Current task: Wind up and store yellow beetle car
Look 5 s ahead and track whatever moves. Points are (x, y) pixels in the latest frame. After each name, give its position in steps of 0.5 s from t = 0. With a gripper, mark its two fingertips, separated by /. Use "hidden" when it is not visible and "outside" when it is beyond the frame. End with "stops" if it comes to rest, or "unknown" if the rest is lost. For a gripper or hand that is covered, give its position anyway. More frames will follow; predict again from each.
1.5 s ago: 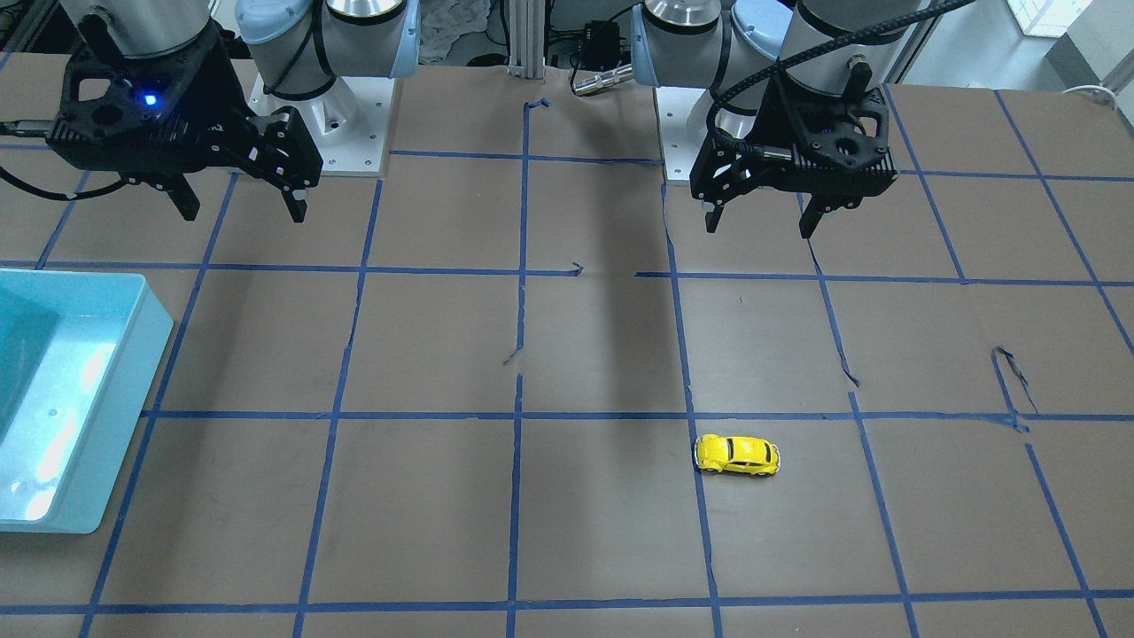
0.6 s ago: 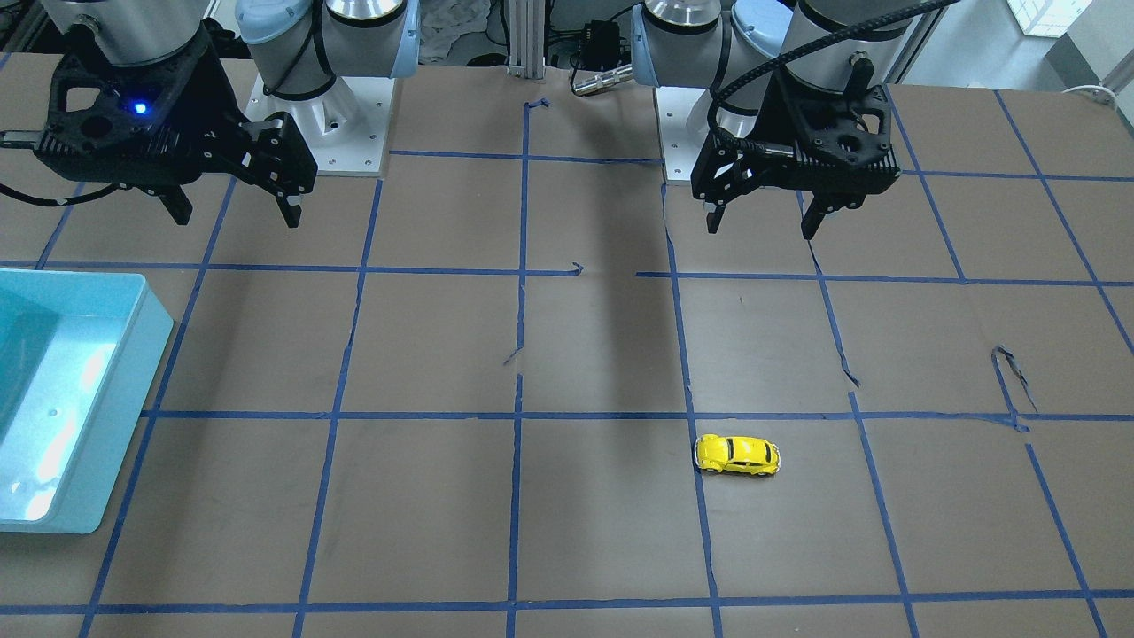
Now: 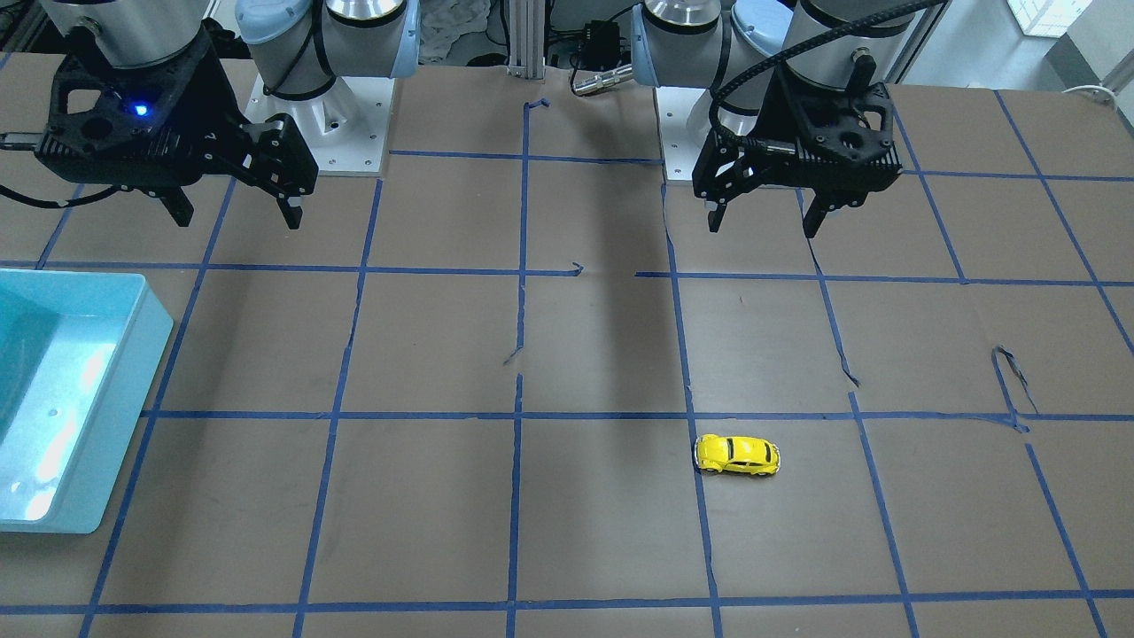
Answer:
robot's left gripper: (802, 233)/(716, 228) (803, 235)/(717, 230) (803, 241)/(717, 236) (804, 245)/(717, 239) (793, 271)/(712, 260) (779, 339)/(709, 300) (787, 422)/(756, 357) (776, 473)/(772, 410) (757, 482)/(756, 425) (745, 477)/(742, 424) (744, 471)/(743, 430)

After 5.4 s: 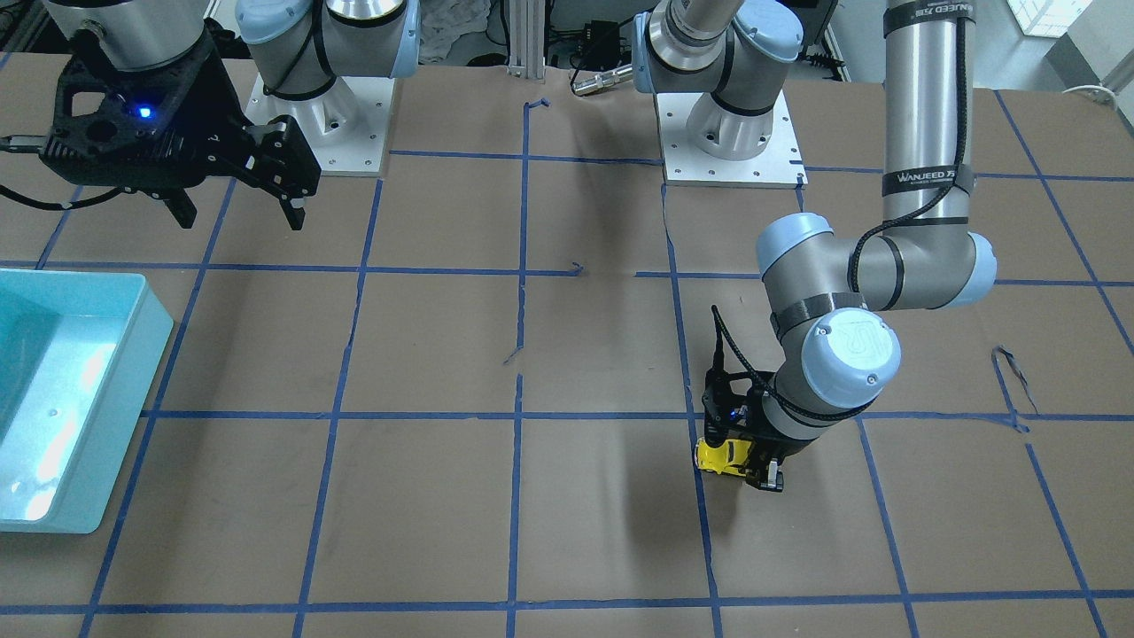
yellow beetle toy car: (737, 455) (786, 455) (829, 450) (858, 442) (816, 440) (555, 441) (294, 443) (200, 448) stops
robot's left gripper: (747, 470)/(746, 438) (794, 468)/(791, 441) (844, 456)/(838, 430) (874, 450)/(867, 424) (884, 460)/(871, 412) (881, 461)/(868, 408) (851, 444)/(834, 389) (794, 415)/(764, 360) (767, 361)/(722, 308) (785, 312)/(719, 272) (821, 271)/(736, 260)
robot's right gripper: (296, 222)/(196, 221) (295, 222)/(196, 221) (295, 221)/(196, 220) (295, 222)/(196, 220) (296, 222)/(196, 220) (295, 221)/(196, 220) (296, 220)/(196, 219) (297, 221)/(198, 220) (293, 224)/(192, 227) (249, 236)/(145, 267) (247, 306)/(175, 367)

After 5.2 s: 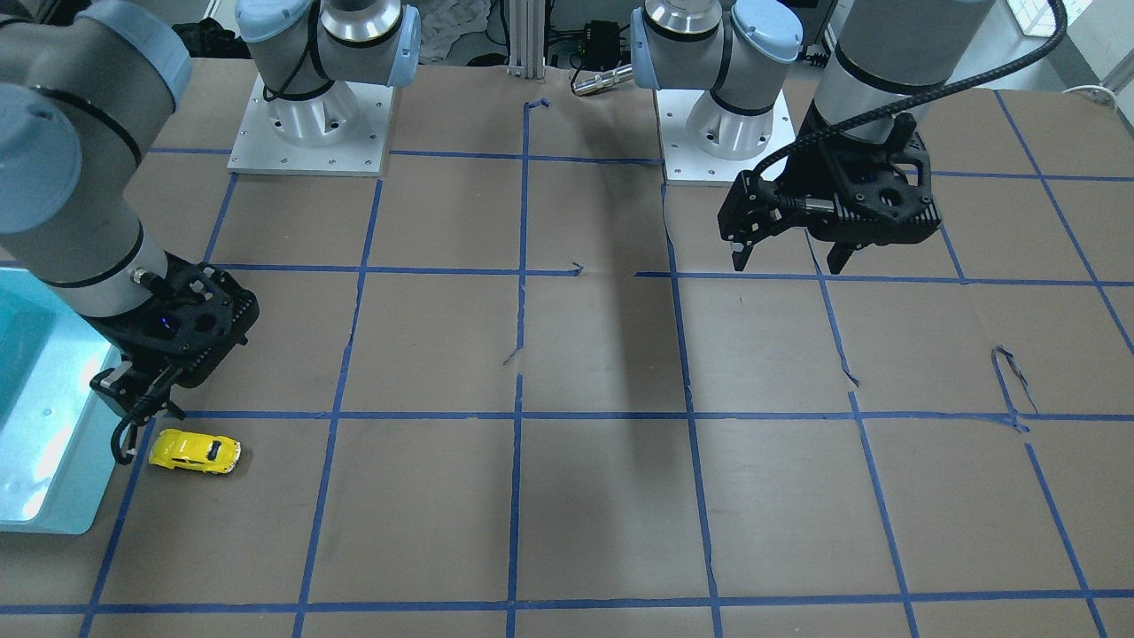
yellow beetle toy car: (195, 452) (195, 452) (195, 452) (195, 452) (189, 439) (179, 426) (94, 401) (21, 381) (31, 394) (42, 406) (46, 411)
robot's right gripper: (238, 342)/(181, 409) (207, 383)/(168, 450) (203, 408)/(172, 474) (209, 416)/(184, 477) (202, 435)/(189, 465) (186, 408)/(172, 440) (118, 382)/(102, 416) (12, 366)/outside (26, 387)/(14, 416) (48, 389)/(35, 421) (19, 351)/outside

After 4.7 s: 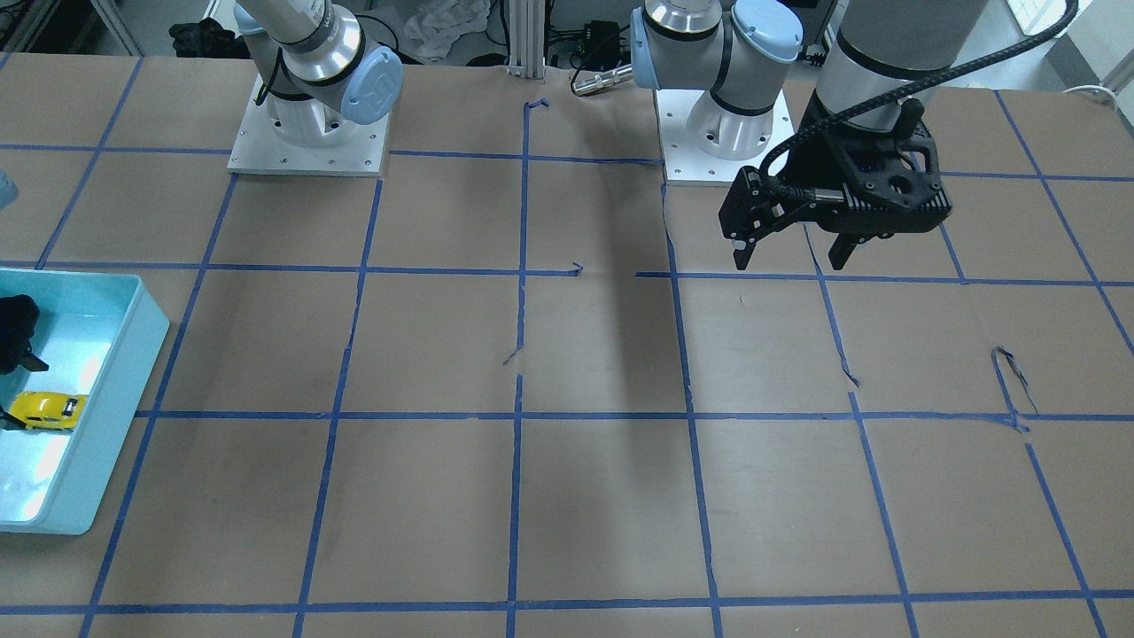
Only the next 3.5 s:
robot's right gripper: (42, 376)/(22, 426) (9, 326)/outside (39, 251)/outside (189, 225)/(120, 295) (352, 222)/(272, 271) (334, 242)/(237, 261) (309, 256)/(208, 258) (321, 263)/(222, 266)

